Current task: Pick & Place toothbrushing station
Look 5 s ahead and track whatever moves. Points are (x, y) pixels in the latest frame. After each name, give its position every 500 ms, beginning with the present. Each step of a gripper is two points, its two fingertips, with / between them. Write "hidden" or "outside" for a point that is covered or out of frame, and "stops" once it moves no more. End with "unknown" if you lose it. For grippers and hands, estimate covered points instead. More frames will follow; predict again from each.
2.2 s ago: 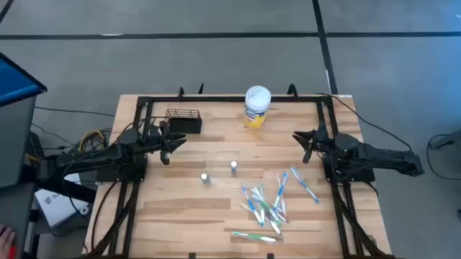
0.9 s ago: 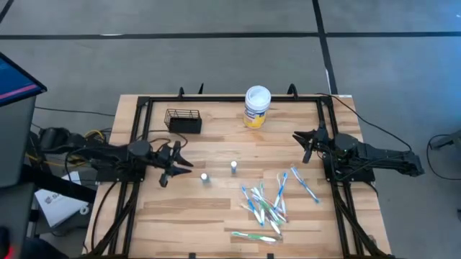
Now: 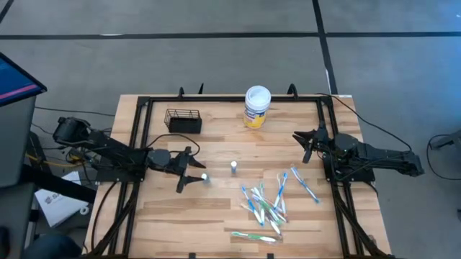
small teal toothpaste tube with white cap: (205, 178) (205, 178) (205, 178) (205, 178) (205, 178) (206, 177) (207, 173) (200, 157) (194, 135) (187, 123) (182, 119)
robot's left gripper: (206, 168)/(204, 180) (206, 170)/(204, 181) (207, 171)/(205, 182) (207, 172)/(206, 181) (206, 174)/(206, 179) (206, 174)/(206, 177) (206, 168)/(206, 172) (199, 151)/(200, 155) (191, 129)/(194, 132) (184, 116)/(187, 118) (179, 109)/(182, 112)

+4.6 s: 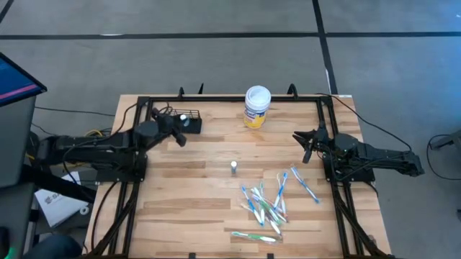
small teal toothpaste tube with white cap: (185, 121) (182, 119) (178, 116) (177, 116) (178, 116) (179, 117) stops
robot's left gripper: (183, 115)/(186, 117) (178, 109)/(181, 111) (176, 109)/(179, 112) (174, 109)/(178, 111) (176, 110)/(180, 112) stops

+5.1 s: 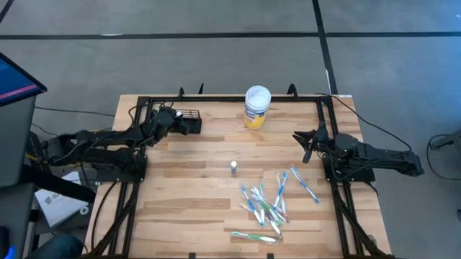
robot's left gripper: (178, 113)/(182, 115) (177, 113)/(182, 115) (177, 113)/(182, 115) (177, 113)/(182, 115) (178, 110)/(183, 113) (192, 124)/(195, 128) (200, 137)/(202, 142) stops
robot's right gripper: (293, 135)/(294, 132) (293, 135)/(294, 132) (293, 135)/(294, 132) (293, 135)/(294, 132) (293, 135)/(294, 132) (293, 134)/(294, 132) (288, 144)/(289, 141) (274, 154)/(274, 151) (252, 165)/(252, 162) (239, 170)/(239, 164) (236, 169)/(237, 159)

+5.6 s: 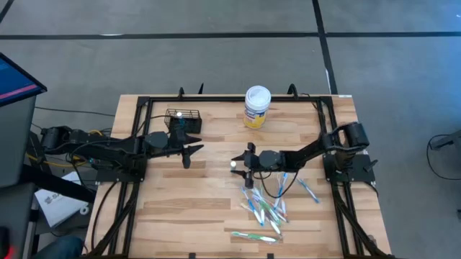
small teal toothpaste tube with white cap: (233, 168) (233, 168) (233, 169) (233, 169) (233, 168) (230, 164) (224, 160) (219, 162) stops
robot's left gripper: (201, 140)/(203, 145) (201, 140)/(203, 145) (201, 140)/(203, 145) (201, 140)/(203, 145) (201, 140)/(203, 145) (202, 143)/(204, 148) (207, 147)/(208, 152) (212, 153)/(212, 159) (217, 156)/(215, 165) (223, 160)/(221, 169) (223, 165)/(221, 169)
robot's right gripper: (230, 171)/(231, 160) (227, 171)/(228, 162) (228, 170)/(228, 163) (228, 167)/(228, 163) (228, 166)/(229, 163) (227, 164)/(227, 160) (217, 156)/(217, 152) (214, 159)/(214, 155) (214, 160)/(214, 156) stops

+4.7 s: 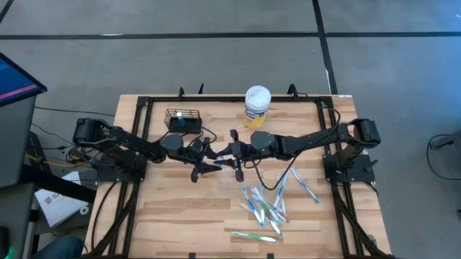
small teal toothpaste tube with white cap: (219, 163) (218, 162) (214, 154) (199, 141) (196, 138) (198, 137) (201, 136) (207, 135) (212, 135) stops
robot's left gripper: (224, 161)/(222, 169) (223, 162)/(222, 166) (219, 154)/(218, 157) (201, 139)/(201, 142) (198, 132)/(199, 135) (201, 136)/(202, 139) (206, 130)/(207, 133) (213, 130)/(214, 133) (218, 131)/(219, 135) (218, 131)/(219, 135) (213, 129)/(214, 135)
robot's right gripper: (214, 161)/(213, 157) (214, 163)/(214, 156) (216, 155)/(216, 144) (216, 153)/(216, 145) (214, 146)/(214, 138) (212, 143)/(213, 136) (212, 143)/(212, 137) (212, 143)/(212, 136) (212, 142)/(212, 137) stops

